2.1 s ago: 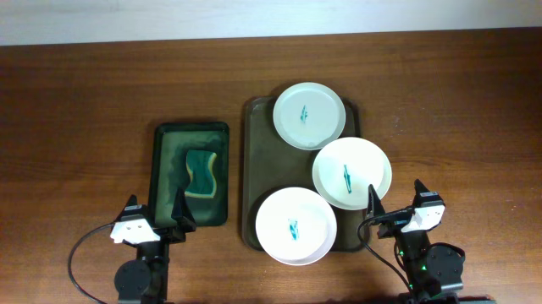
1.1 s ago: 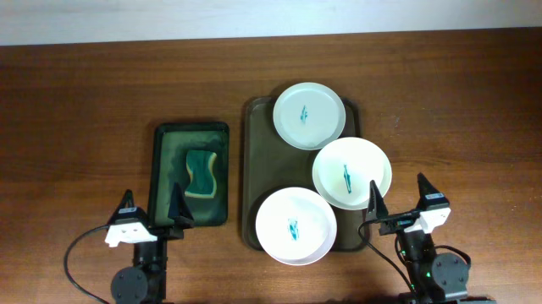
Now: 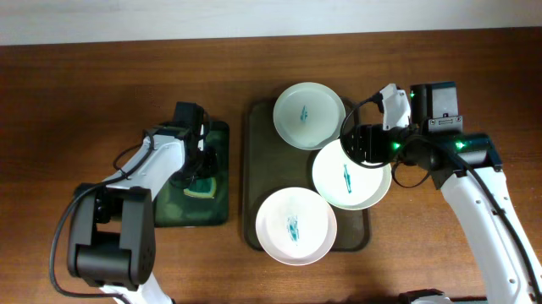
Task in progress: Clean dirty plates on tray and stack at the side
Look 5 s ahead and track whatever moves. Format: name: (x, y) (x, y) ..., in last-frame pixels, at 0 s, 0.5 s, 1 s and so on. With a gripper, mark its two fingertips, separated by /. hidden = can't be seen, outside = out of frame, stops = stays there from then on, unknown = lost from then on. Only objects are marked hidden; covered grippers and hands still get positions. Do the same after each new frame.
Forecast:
green and yellow sponge: (201, 176) (198, 164) (195, 141) (216, 124) (264, 130) (262, 136) (268, 134) (259, 136) (242, 141) (224, 146) (208, 151)
pale grey-blue plate: (309, 116) (309, 116) (309, 116) (303, 121) (285, 133) (282, 136) stops
robot's left gripper: (196, 172)/(208, 170) (199, 154)/(199, 154) (196, 142)/(196, 142) (221, 114)/(221, 114) (264, 116)/(264, 116) (259, 131)/(259, 131) (296, 131)/(296, 131) (251, 138)/(251, 138) (281, 136)/(281, 136) (215, 121)/(215, 121) (190, 136)/(217, 134)
robot's right gripper: (343, 140)/(371, 138) (351, 172)/(367, 174) (345, 109)/(364, 108) (337, 117)/(340, 117) (314, 129)/(315, 129) (313, 132)/(314, 132) (316, 132)/(317, 132) (308, 134)/(308, 134) (313, 132)/(313, 132) stops

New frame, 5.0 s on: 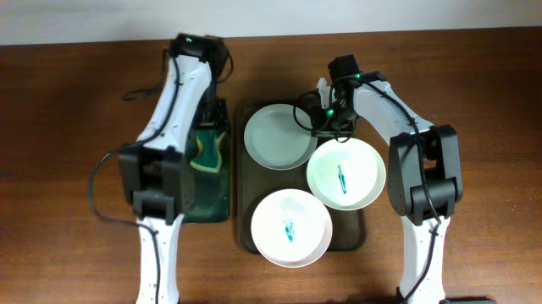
pale grey-blue plate: (280, 137) (253, 138) (224, 125) (207, 110) (202, 112) (335, 78) (415, 147) (410, 149) stops
cream white plate: (346, 174) (346, 174) (346, 174) (346, 174) (346, 174) (346, 174) (346, 174) (346, 174) (334, 160) (302, 148) (283, 141)
robot's left gripper: (194, 140)/(216, 139) (135, 146)/(182, 132) (146, 178)/(184, 161) (143, 177)/(182, 160) (143, 177)/(182, 160) (143, 177)/(182, 160) (143, 177)/(182, 160) (143, 177)/(182, 160) (143, 177)/(182, 160) (142, 186)/(181, 170) (189, 140)/(216, 139)
robot's right gripper: (314, 134)/(314, 134) (291, 127)/(291, 127) (251, 104)/(251, 104) (237, 97)/(237, 97) (232, 99)/(232, 99) (345, 80)/(345, 80) (444, 167)/(444, 168) (390, 141)/(404, 146) (369, 160)/(369, 160) (312, 148)/(322, 148) (323, 127)/(336, 128)

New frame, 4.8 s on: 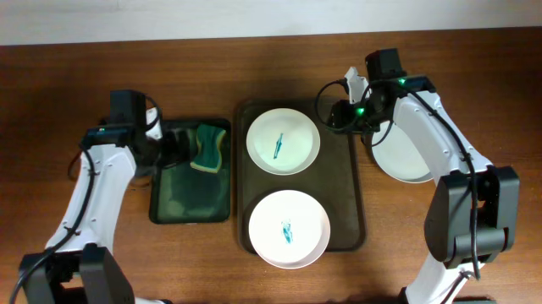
green and yellow sponge: (208, 148) (207, 150) (209, 137) (244, 129) (278, 142) (268, 150) (274, 145) (292, 141) (293, 149) (275, 147) (223, 141)
cream white plate: (283, 141) (283, 141) (283, 142) (283, 145) (288, 146) (282, 144) (288, 137) (295, 134) (291, 137) (285, 141) (286, 142)
robot's left gripper: (155, 165)/(191, 151) (208, 146)/(208, 146) (204, 125)/(204, 125) (249, 114)/(249, 114) (287, 135)/(287, 135) (286, 156)/(286, 156) (270, 131)/(270, 131) (307, 135)/(307, 135) (320, 148)/(320, 148) (278, 143)/(278, 143) (257, 117)/(257, 117)
robot's right gripper: (326, 126)/(338, 126) (323, 128)/(336, 129) (332, 132)/(343, 132) (315, 142)/(315, 142) (321, 142)/(321, 142) (319, 142)/(319, 142) (322, 139)/(322, 139) (328, 138)/(328, 138) (328, 139)/(329, 139) (319, 140)/(319, 140) (319, 142)/(320, 142)

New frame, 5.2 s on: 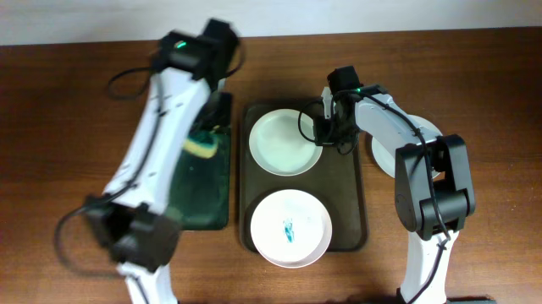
green and yellow sponge: (202, 142) (194, 176) (195, 176) (195, 176) (195, 176) (195, 176) (195, 176) (195, 176) (195, 176) (195, 177) (228, 172)
cream white plate: (286, 142) (289, 140) (313, 120) (319, 119) (315, 116) (347, 109) (386, 119) (408, 144) stops
pinkish white plate: (291, 228) (291, 228) (291, 228) (291, 228) (291, 228) (291, 228) (291, 228) (291, 228) (298, 161) stops
robot's left gripper: (214, 127)/(214, 127) (182, 169)/(205, 164) (173, 172)/(212, 161) (173, 172)/(212, 161) (173, 172)/(212, 161) (173, 172)/(212, 161) (173, 172)/(212, 161) (173, 172)/(212, 161) (173, 172)/(212, 161) (191, 165)/(198, 163) (187, 186)/(203, 181)
robot's right gripper: (320, 142)/(320, 142) (320, 144)/(321, 144) (354, 111)/(354, 111) (347, 108)/(347, 108) (340, 104)/(340, 104) (340, 99)/(340, 99) (455, 150)/(457, 151) (326, 207)/(344, 204) (336, 150)/(336, 150) (333, 154)/(348, 151) (334, 159)/(350, 157)

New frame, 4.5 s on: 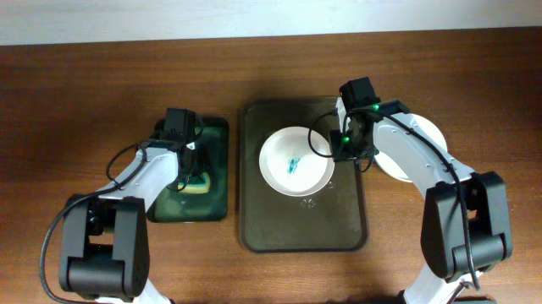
green and yellow sponge: (195, 177) (231, 171) (267, 165) (291, 161) (281, 165) (306, 169) (300, 164) (299, 166) (297, 167) (248, 171) (199, 175)
robot's left gripper: (192, 165)/(195, 165) (189, 185)/(201, 182) (204, 134)/(204, 134) (302, 156)/(302, 156) (277, 158)/(277, 158) (273, 162)/(273, 162) (310, 175)/(310, 175) (263, 151)/(263, 151) (303, 162)/(303, 162) (221, 127)/(221, 127) (191, 166)/(205, 164)
robot's right gripper: (333, 154)/(348, 152) (334, 158)/(350, 157) (332, 155)/(342, 154) (329, 160)/(329, 160) (329, 160)/(329, 160) (329, 160)/(329, 160) (328, 159)/(328, 159) (324, 159)/(325, 159) stops

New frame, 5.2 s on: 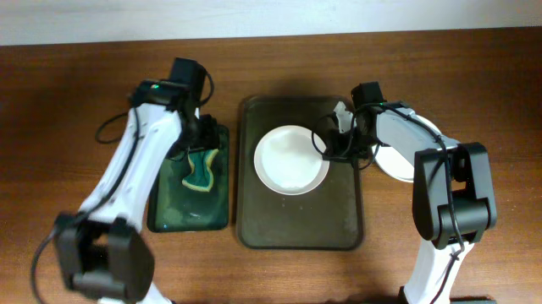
pinkish white plate: (291, 160) (321, 155) (310, 145) (311, 144) (338, 134) (401, 129) (409, 139) (406, 146) (403, 151) stops
robot's left gripper: (183, 152)/(212, 146) (168, 151)/(213, 141) stops
robot's right gripper: (324, 157)/(324, 157) (357, 146)/(357, 146) (331, 136)/(331, 136) (328, 132)/(328, 132) (356, 135)/(356, 135) (440, 146)/(447, 153) (361, 125)/(370, 124) (383, 160)/(383, 160) (355, 120)/(378, 118) (358, 125)/(408, 111) (386, 174)/(434, 169)

